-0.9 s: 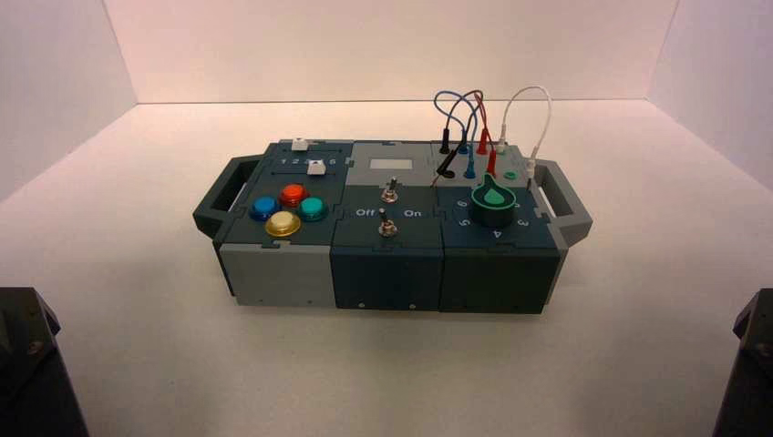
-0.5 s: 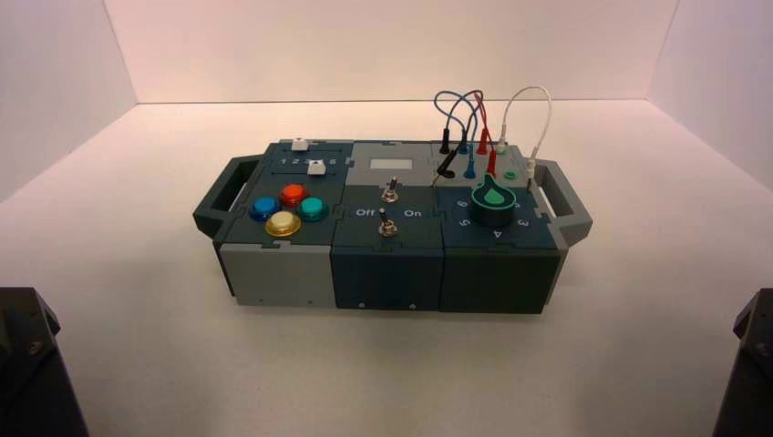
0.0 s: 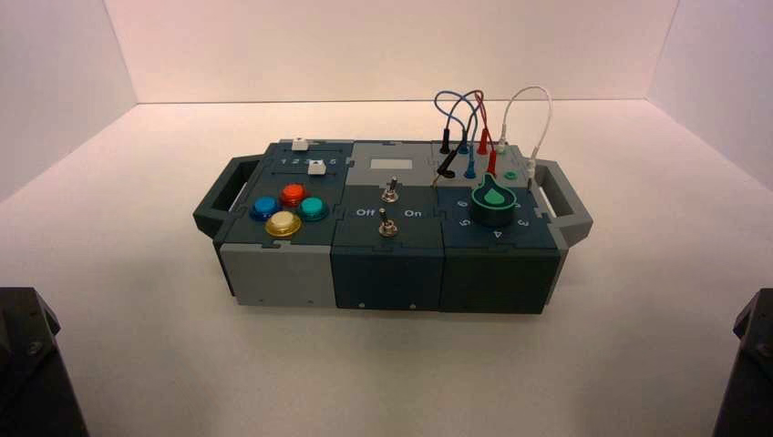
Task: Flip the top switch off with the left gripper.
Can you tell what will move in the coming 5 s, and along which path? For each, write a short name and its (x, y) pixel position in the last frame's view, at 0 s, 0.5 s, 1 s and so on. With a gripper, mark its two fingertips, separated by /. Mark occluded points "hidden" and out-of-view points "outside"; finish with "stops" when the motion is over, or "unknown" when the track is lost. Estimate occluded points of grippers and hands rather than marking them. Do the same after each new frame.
left gripper: outside outside outside outside (329, 42)/(334, 41) (350, 60)/(356, 59) (368, 85)/(375, 84) (395, 120)/(403, 119) (410, 157)/(417, 156) (414, 182)/(421, 180) (413, 189)/(419, 188)
right gripper: outside outside (608, 95)/(614, 99) (588, 123)/(594, 127) (556, 163)/(562, 167) (539, 187)/(545, 190) (536, 186)/(542, 190) stops

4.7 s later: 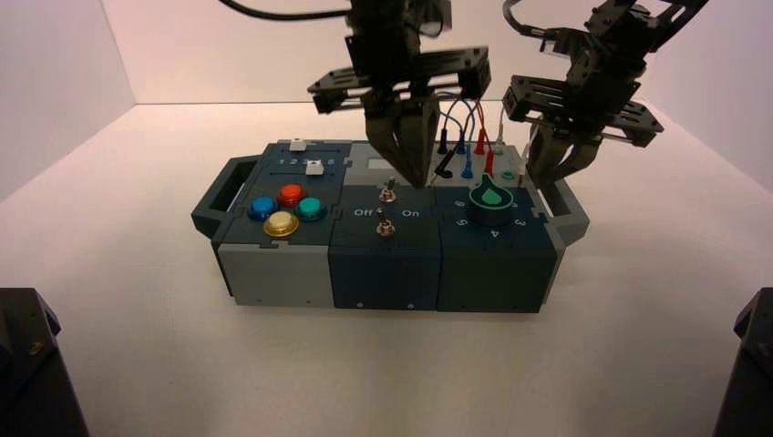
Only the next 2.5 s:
left gripper: (417, 188)/(423, 187) (410, 190)/(416, 189) (403, 192)/(409, 190) (396, 193)/(402, 192) (388, 190)/(394, 189) (384, 171)/(391, 170)

